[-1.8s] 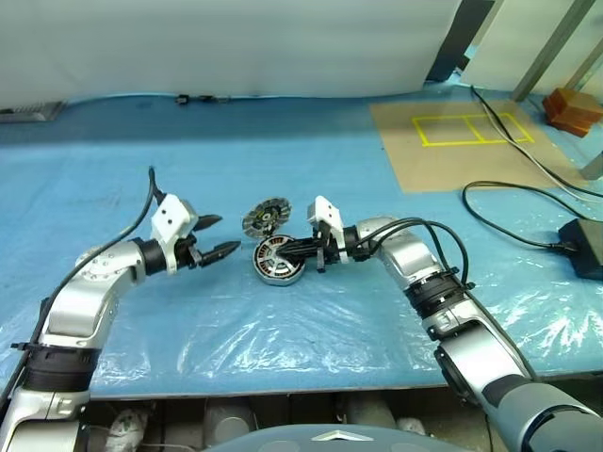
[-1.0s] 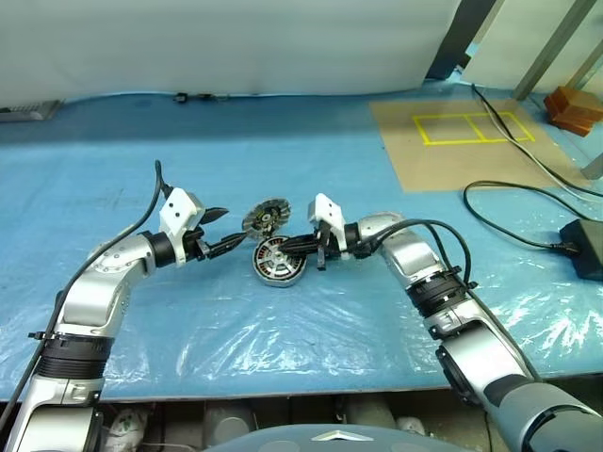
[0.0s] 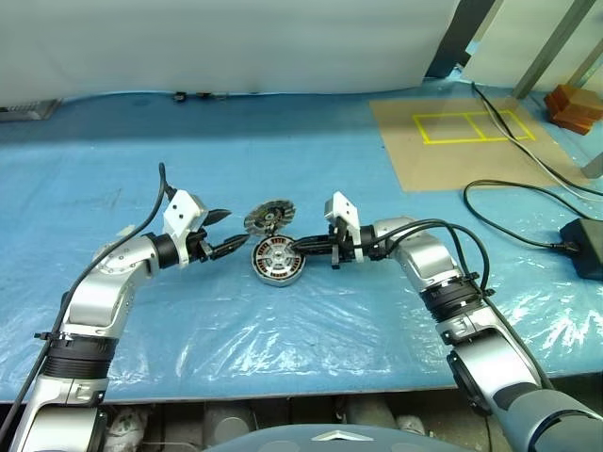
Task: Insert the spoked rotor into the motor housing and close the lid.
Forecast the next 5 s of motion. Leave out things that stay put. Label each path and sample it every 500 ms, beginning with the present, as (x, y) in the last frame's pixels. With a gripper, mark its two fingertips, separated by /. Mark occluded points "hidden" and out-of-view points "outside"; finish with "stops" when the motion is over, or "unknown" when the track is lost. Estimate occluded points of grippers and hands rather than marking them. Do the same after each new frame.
round silver motor housing: (278, 261) (260, 236) (268, 234) (269, 234) (269, 234) (272, 234) (269, 234) (265, 235) (262, 235) stops
round grey motor lid: (269, 218) (268, 192) (276, 196) (278, 196) (278, 201) (271, 229) (269, 226) (264, 228) (261, 229) stops
spoked metal rotor: (277, 257) (260, 233) (267, 231) (268, 230) (269, 230) hidden hidden hidden hidden hidden hidden
left gripper: (250, 235)/(232, 212) (251, 185)/(239, 173) (236, 178)/(234, 175) (272, 179)/(270, 176) (297, 187)/(295, 185) (279, 231)/(278, 228) (285, 197)/(284, 194) (246, 204)/(245, 202) (224, 211)/(222, 209) (223, 228)/(220, 226) (220, 234)/(217, 232)
right gripper: (289, 247)/(291, 244) (305, 250)/(307, 248) (316, 258)/(318, 255) (316, 263)/(318, 260) (317, 268)/(318, 266) (317, 266)/(318, 263) (307, 250)/(309, 247) (283, 232)/(295, 212) (258, 238)/(271, 206) (247, 240)/(259, 208) (247, 240)/(258, 209)

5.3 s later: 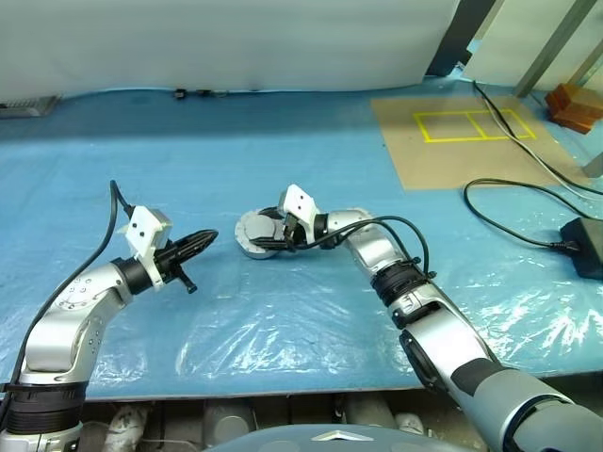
left gripper: (219, 233)/(216, 231) (221, 230)/(219, 228) (220, 229)/(217, 227) (220, 229)/(218, 227) (222, 232)/(220, 230) (224, 231)/(222, 229) (226, 231)/(223, 229) (227, 231)/(224, 229) (229, 232)/(226, 230) (231, 232)/(228, 230) (234, 230)/(231, 228)
right gripper: (249, 241)/(258, 212) (253, 245)/(261, 216) (254, 248)/(263, 219) (253, 226)/(266, 205) (252, 231)/(264, 206) (252, 229)/(264, 206) (251, 231)/(264, 208) (251, 234)/(263, 211) (251, 237)/(263, 213) stops

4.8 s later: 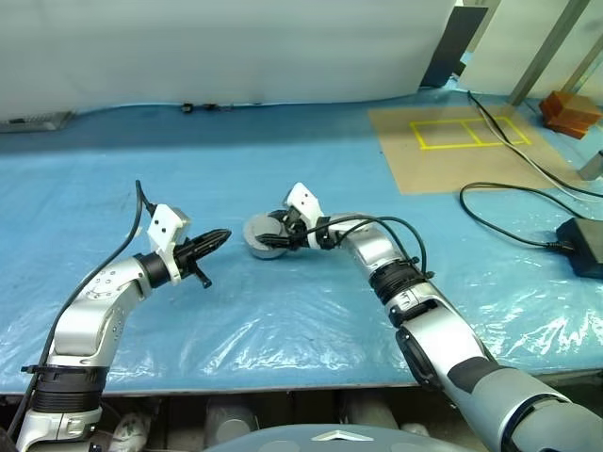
left gripper: (232, 232)/(229, 230) (237, 228)/(234, 226) (252, 223)/(249, 221) (253, 225)/(250, 223) (254, 227)/(251, 225) (256, 227)/(254, 225) (257, 225)/(254, 223) (256, 225)/(253, 223) (255, 226)/(253, 224) (255, 224)/(252, 222) (246, 211)/(243, 209)
right gripper: (255, 237)/(268, 215) (254, 239)/(267, 216) (253, 241)/(266, 217) (255, 242)/(267, 217) (257, 243)/(270, 217) (269, 237)/(283, 214) (296, 210)/(304, 218) (289, 236)/(294, 243) (274, 242)/(279, 248) stops

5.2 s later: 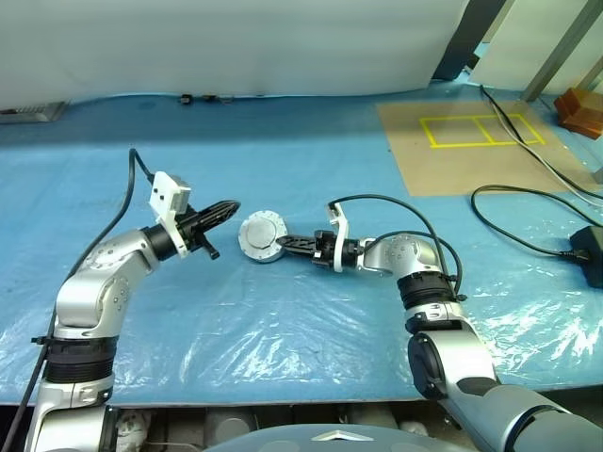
round silver motor housing: (264, 238) (269, 228) (262, 204) (254, 190) (250, 192) (249, 196) (253, 198) (207, 186) (163, 199) (144, 224) (139, 227)
round grey motor lid: (263, 234) (268, 224) (261, 200) (253, 186) (249, 189) (249, 194) (253, 198) (207, 185) (163, 196) (142, 220) (136, 224)
left gripper: (240, 203)/(237, 202) (223, 215)/(219, 218) (211, 217)/(205, 225) (220, 207)/(215, 217) (245, 185)/(239, 200) (255, 175)/(249, 192) (257, 176)/(250, 192) (207, 163)/(205, 179) (161, 176)/(163, 191) (132, 202)/(137, 219) (124, 195)/(110, 209)
right gripper: (276, 240)/(280, 248) (282, 229)/(287, 241) (278, 207)/(282, 220) (272, 195)/(277, 208) (269, 198)/(274, 209) (269, 201)/(275, 212) (271, 196)/(277, 209) (268, 189)/(274, 201) (276, 185)/(281, 194) (283, 190)/(288, 195) (283, 193)/(288, 198)

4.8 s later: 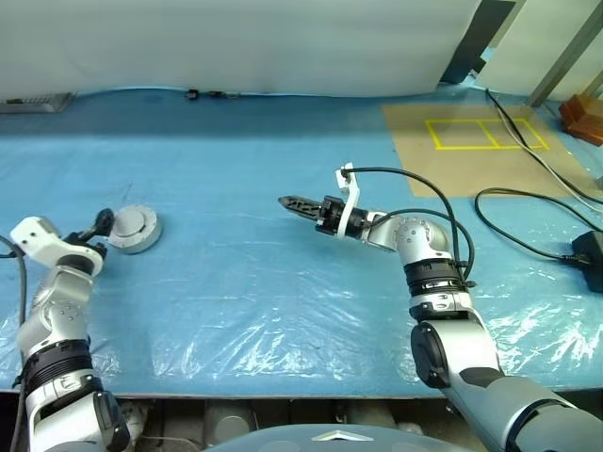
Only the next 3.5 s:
left gripper: (108, 209)/(115, 229) (166, 192)/(133, 194) (268, 237)/(242, 213) (269, 238)/(243, 215) (268, 234)/(241, 213) (266, 229)/(240, 208) (249, 221)/(220, 204) (207, 194)/(168, 194)
right gripper: (278, 199)/(283, 203) (289, 192)/(296, 195) (291, 211)/(307, 201) (286, 210)/(302, 200) (286, 210)/(302, 201) (288, 213)/(305, 202) (308, 209)/(327, 199) (366, 191)/(389, 191)

